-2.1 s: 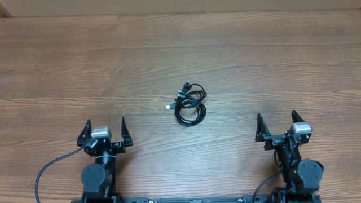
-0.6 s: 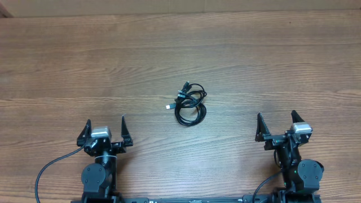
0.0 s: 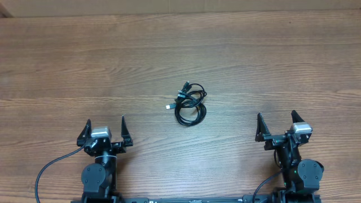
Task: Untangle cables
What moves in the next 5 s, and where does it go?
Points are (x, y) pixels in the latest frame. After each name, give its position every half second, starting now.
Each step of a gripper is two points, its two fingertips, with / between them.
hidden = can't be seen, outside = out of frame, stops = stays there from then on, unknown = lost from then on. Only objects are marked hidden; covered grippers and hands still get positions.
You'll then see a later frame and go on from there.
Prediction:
robot's left gripper: (91, 120)/(122, 117) (91, 120)/(122, 117) (92, 120)/(123, 117) (112, 109)/(142, 119) (91, 100)/(128, 108) (122, 102)/(151, 102) (135, 113)/(160, 107) (138, 117)/(161, 108) stops
robot's right gripper: (261, 114)/(291, 111) (261, 114)/(291, 111) (261, 114)/(291, 111) (261, 114)/(291, 111) (261, 114)/(291, 111) (238, 132)/(256, 116) (259, 136)/(286, 116) (260, 103)/(279, 108) (223, 93)/(245, 101) (198, 93)/(215, 100) (201, 87)/(212, 93)

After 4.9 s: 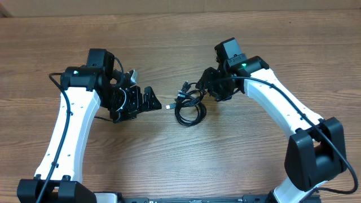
black cable with silver plug: (192, 100) (192, 100) (192, 100) (194, 104) (192, 115) (193, 113) (194, 111) (195, 111) (199, 109) (197, 108) (193, 106)
black USB cable with white plug: (189, 107) (189, 107) (190, 107) (192, 112) (191, 121) (190, 117) (189, 114) stops
thin black cable: (190, 105) (190, 105) (191, 105) (193, 111) (191, 120) (190, 116) (190, 113) (191, 112) (195, 113) (193, 112) (191, 112)
robot's left gripper: (137, 116)/(160, 107) (137, 115)/(160, 106) (137, 115)/(160, 106) (135, 115)/(159, 106) (135, 116)/(159, 106) (145, 114)/(169, 105) (145, 108)/(172, 100) (147, 103)/(174, 95) (154, 108)/(176, 102) (161, 108)/(183, 107) (160, 104)/(174, 103)
robot's right gripper: (198, 87)/(210, 93) (201, 91)/(211, 97) (203, 97)/(207, 99) (204, 99)/(204, 99) (195, 106)/(195, 106) (192, 98)/(192, 98) (185, 99)/(185, 99) (186, 98)/(186, 98) (193, 95)/(193, 95) (187, 89)/(187, 89) (183, 91)/(183, 91)

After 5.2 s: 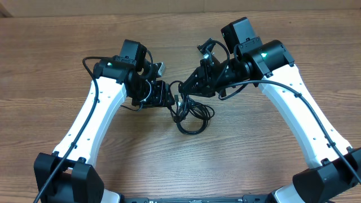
black cable with silver plug: (192, 105) (189, 99) (189, 88) (188, 66) (184, 49) (180, 58) (176, 67) (184, 64) (196, 57) (208, 59) (221, 66)
black USB cable with white plug: (190, 113) (181, 118) (175, 122) (174, 122) (173, 122) (172, 121) (171, 121) (172, 120) (174, 119) (175, 120) (177, 123)
thin black cable: (191, 112) (182, 117) (176, 121) (175, 121) (174, 121) (173, 120) (172, 119) (174, 118) (176, 116) (177, 117) (179, 120)
robot's left gripper: (161, 103)/(173, 102) (167, 102)/(167, 102) (174, 78)/(174, 78) (183, 47)/(183, 47) (187, 7)/(187, 7) (188, 16)/(188, 16) (141, 58)/(141, 58) (129, 76)/(134, 73) (140, 82)/(158, 76) (172, 79)/(185, 79) (189, 73)/(196, 76)
robot's right gripper: (182, 92)/(182, 92) (199, 92)/(205, 94) (205, 92)/(229, 97) (198, 105)/(221, 108) (177, 103)/(194, 101) (180, 94)/(182, 94) (189, 93)/(189, 93) (202, 57)/(202, 57) (208, 36)/(208, 36) outside (240, 6)/(240, 6)

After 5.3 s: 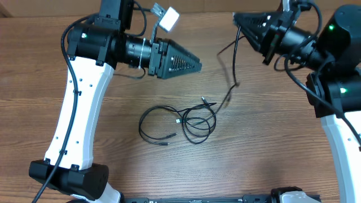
black cable with silver plug: (228, 70) (226, 81) (217, 86) (211, 87) (208, 88) (210, 90) (218, 60) (226, 31) (170, 19) (119, 19) (122, 15)
robot's left gripper: (198, 61)/(200, 65) (195, 59)/(204, 57) (204, 58)/(211, 57) (204, 60)/(211, 58) (209, 61)/(212, 61) (211, 54)/(211, 54) (220, 9)/(220, 9) outside outside outside outside
robot's right gripper: (235, 22)/(235, 22) (230, 41)/(230, 41) (213, 48)/(213, 48) (210, 42)/(210, 42) (205, 46)/(205, 46) (204, 41)/(208, 55) (242, 43)/(249, 70) (249, 61)/(262, 86) (248, 70)/(264, 91) (248, 71)/(265, 91) (250, 71)/(268, 91)

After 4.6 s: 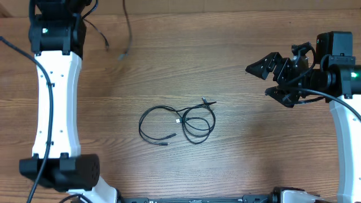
black cable with silver plug: (110, 20) (128, 13) (131, 16) (114, 29) (93, 42) (89, 45) (89, 45) (89, 45) (87, 47) (78, 45) (68, 42)
robot's left gripper: outside outside outside (77, 4)/(77, 4) outside/(4, 39) (27, 59)/(42, 46) (49, 57)/(70, 50) (50, 75)/(65, 68) (55, 73)/(61, 70) (39, 74)/(39, 74) outside/(16, 30)
robot's right gripper: (248, 71)/(265, 91) (250, 71)/(268, 91) (250, 74)/(269, 94) (250, 87)/(270, 107) (252, 94)/(274, 113) (253, 93)/(275, 112) (253, 96)/(276, 115) (254, 97)/(277, 116) (253, 98)/(277, 117) (253, 100)/(277, 118) (253, 101)/(277, 120)

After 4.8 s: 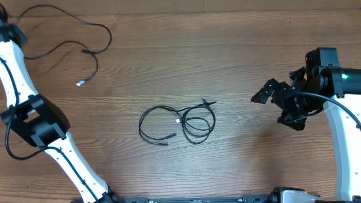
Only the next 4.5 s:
robot's left gripper: outside/(8, 38) (26, 63)/(44, 50) (76, 72)/(88, 63) (85, 74)/(95, 70) (92, 71)/(92, 71) (81, 29)/(81, 29) (87, 47)/(105, 35) (42, 72)/(63, 60) (33, 65)/(55, 58) (39, 60)/(60, 57)

